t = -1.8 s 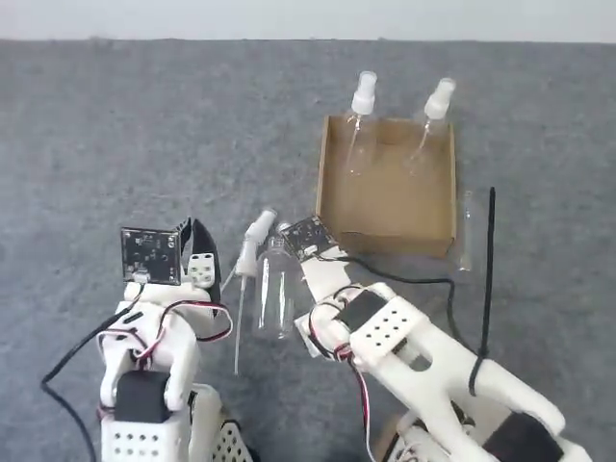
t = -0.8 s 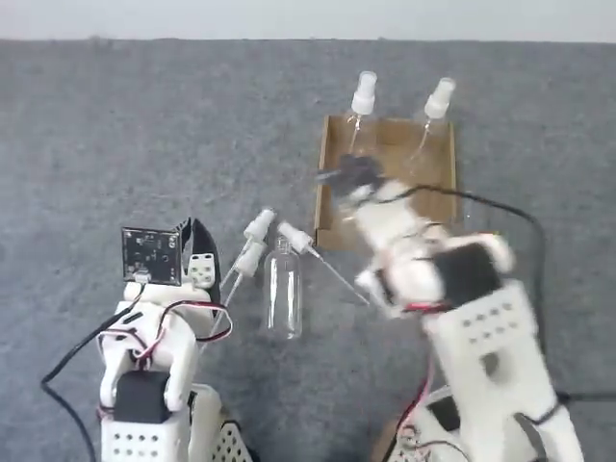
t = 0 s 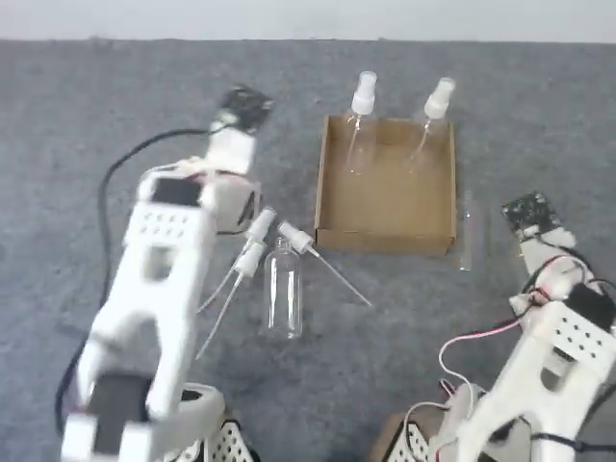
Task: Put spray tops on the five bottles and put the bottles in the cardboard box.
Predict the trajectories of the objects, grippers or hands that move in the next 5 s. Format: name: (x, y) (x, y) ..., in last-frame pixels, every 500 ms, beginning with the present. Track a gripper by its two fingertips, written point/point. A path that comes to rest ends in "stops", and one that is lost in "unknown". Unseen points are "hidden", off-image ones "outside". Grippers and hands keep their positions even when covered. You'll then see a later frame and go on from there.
white spray top with tube: (243, 255) hidden hidden hidden hidden hidden hidden (175, 202) (183, 173) (202, 178) (180, 170)
left gripper: (214, 214)/(248, 218) (214, 211)/(240, 214) (214, 208)/(233, 211) (210, 218)/(223, 220) (199, 256)/(212, 259) (199, 262)/(212, 265) (188, 235)/(205, 238) (161, 169)/(189, 170) (137, 120)/(168, 113) (159, 125)/(188, 116) (129, 118)/(159, 108)
right gripper: (526, 289)/(560, 304) (533, 284)/(567, 299) (541, 278)/(574, 295) (544, 270)/(578, 287) (532, 262)/(571, 276) (533, 244)/(572, 255) (469, 221)/(507, 220) (293, 254)/(327, 221) (251, 294)/(280, 260) (240, 287)/(269, 254) (239, 286)/(269, 253)

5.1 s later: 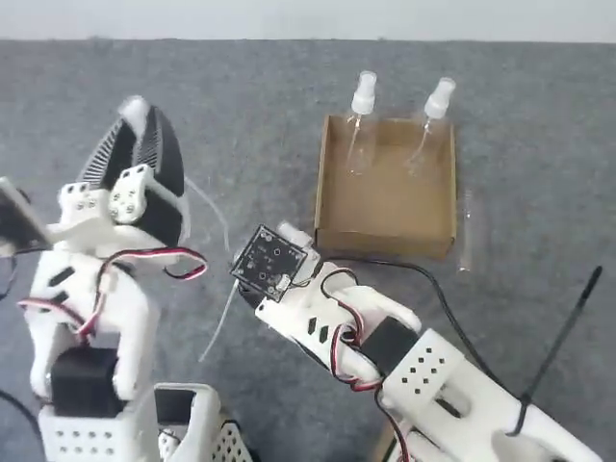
clear plastic bottle: hidden (264, 281) (264, 281) (269, 280) (273, 275) (273, 270) (274, 270) (298, 238) (292, 197) (293, 220) (360, 183)
white spray top with tube: (175, 168) (203, 180) (217, 210) (239, 221) (248, 222) (264, 243) (266, 241) (292, 202) (280, 157) (283, 180) (356, 151)
left gripper: (123, 116)/(153, 106) (163, 131)/(191, 121) (194, 163)/(220, 158) (218, 178)/(245, 178) (225, 179)/(256, 182) (206, 160)/(253, 165) (216, 169)/(241, 172) (183, 186)/(221, 186) (233, 224)/(287, 247) (254, 228)/(306, 268) (244, 231)/(295, 253)
right gripper: (239, 286)/(269, 253) (238, 283)/(267, 251) (239, 285)/(267, 250) (243, 290)/(269, 250) (244, 275)/(274, 238) (244, 262)/(276, 230) (244, 261)/(278, 229) (268, 220)/(309, 194) (260, 179)/(303, 158) (257, 202)/(303, 180) (329, 165)/(377, 150)

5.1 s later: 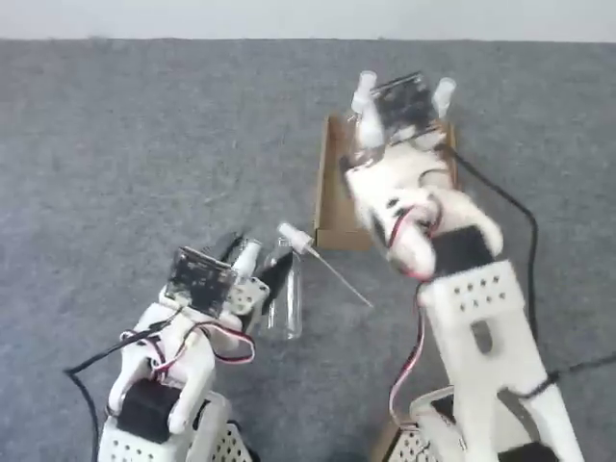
clear plastic bottle: (373, 175) (374, 173) (358, 178) (356, 183) (355, 186) (356, 188) stops
white spray top with tube: (371, 145) (375, 142) (357, 151) (355, 156) (354, 159) (357, 159) (359, 162) stops
left gripper: (243, 232)/(293, 250) (206, 214)/(213, 216) (214, 223)/(220, 225) (214, 223)/(220, 225) (214, 223)/(220, 225) (214, 223)/(220, 225) (214, 223)/(220, 225) (214, 223)/(220, 225) (213, 223)/(220, 225) (166, 215)/(173, 215) (154, 213)/(162, 213)
right gripper: (344, 158)/(392, 144) (350, 145)/(394, 138) (339, 164)/(379, 153) (337, 169)/(377, 158) (334, 175)/(378, 161) (332, 177)/(384, 160) (334, 163)/(387, 149) (336, 149)/(389, 138) (305, 203)/(355, 180) (264, 266)/(313, 237) (258, 287)/(299, 260)

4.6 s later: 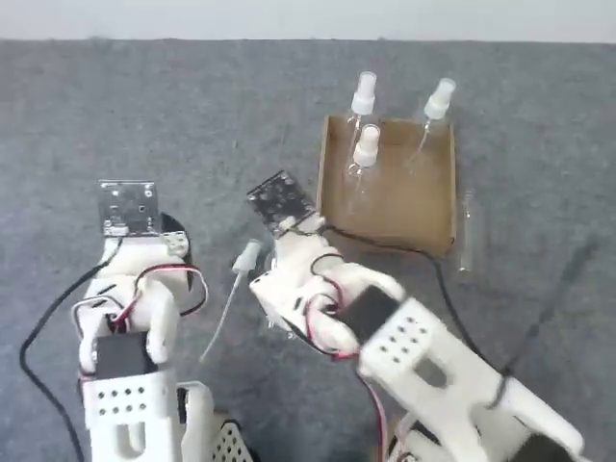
clear plastic bottle: (283, 291) (279, 291) (274, 291) (351, 283) (449, 273) (546, 264) (569, 277) (567, 279) (567, 279) (577, 275) hidden
left gripper: (154, 213)/(162, 213) (154, 213)/(162, 213) (154, 213)/(162, 213) (167, 221)/(180, 223) (183, 232)/(204, 236) (199, 243)/(227, 250) (221, 246)/(252, 255) (236, 251)/(250, 256) (218, 235)/(230, 239) (209, 254)/(221, 258) (209, 258)/(221, 262)
right gripper: (256, 278)/(304, 248) (258, 289)/(298, 263) (260, 300)/(292, 277) (339, 295)/(370, 281) (436, 285)/(470, 283) (533, 276)/(569, 285) (555, 286)/(590, 298) (552, 289)/(586, 301) (552, 289)/(586, 301) (551, 269)/(587, 284) (550, 258)/(588, 273)

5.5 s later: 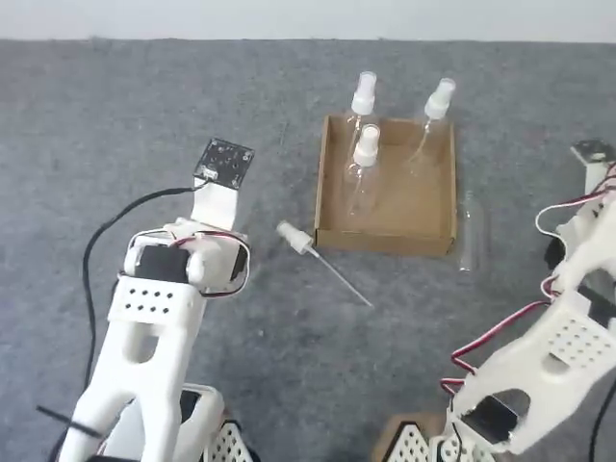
white spray top with tube: hidden hidden (192, 212) (167, 194) (179, 173) (193, 185) (205, 206) (215, 226) (220, 238) (226, 247) (229, 248)
left gripper: (209, 259)/(221, 263) (203, 241)/(217, 244) (185, 182)/(211, 186) (130, 139)/(168, 134) (133, 114)/(170, 104) (153, 129)/(186, 121) (173, 154)/(204, 148) (190, 176)/(221, 173) (190, 183)/(228, 182) (171, 172)/(202, 170) (218, 176)/(238, 179)
right gripper: (549, 257)/(588, 271) (552, 185)/(596, 196) (388, 224)/(430, 207) (266, 289)/(296, 256) (221, 286)/(247, 248) (215, 284)/(241, 244) (214, 286)/(240, 246) (214, 288)/(240, 246) (214, 287)/(241, 246) (214, 280)/(245, 243) (217, 280)/(246, 243)

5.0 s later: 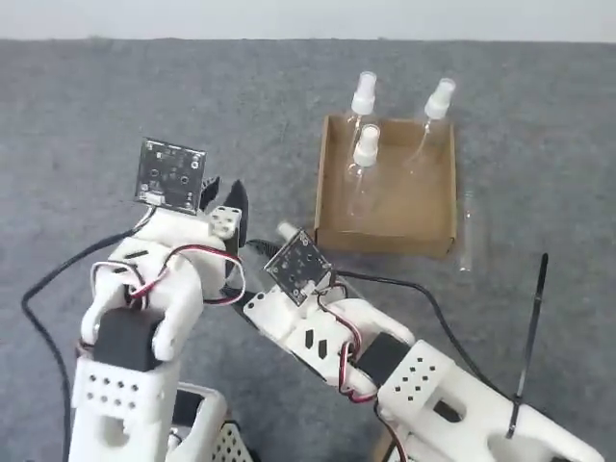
clear plastic bottle: (250, 274) (255, 269) (265, 264) (292, 229) (306, 202) (279, 206) (295, 230) (407, 173) (424, 154) (425, 161) (424, 164)
white spray top with tube: (229, 248) (232, 241) (244, 235) (277, 198) (295, 168) (264, 172) (282, 197) (405, 139) (426, 120) (429, 130) (428, 134)
clear bottle with white spray top: (430, 125) (430, 125) (430, 125) (430, 125) (430, 125) (430, 125) (430, 125) (430, 125) (431, 123) (435, 114) (437, 110)
left gripper: (218, 176)/(238, 179) (184, 160)/(206, 161) (208, 179)/(229, 183) (206, 192)/(237, 194) (213, 207)/(254, 214) (246, 224)/(303, 256) (250, 224)/(307, 253) stops
right gripper: (217, 280)/(246, 243) (221, 269)/(252, 238) (230, 271)/(260, 234) (258, 223)/(296, 196) (273, 186)/(318, 165) (245, 193)/(290, 169) (259, 213)/(305, 192) (383, 158)/(430, 149) (401, 126)/(445, 125) (408, 136)/(448, 136) (407, 139)/(447, 139)

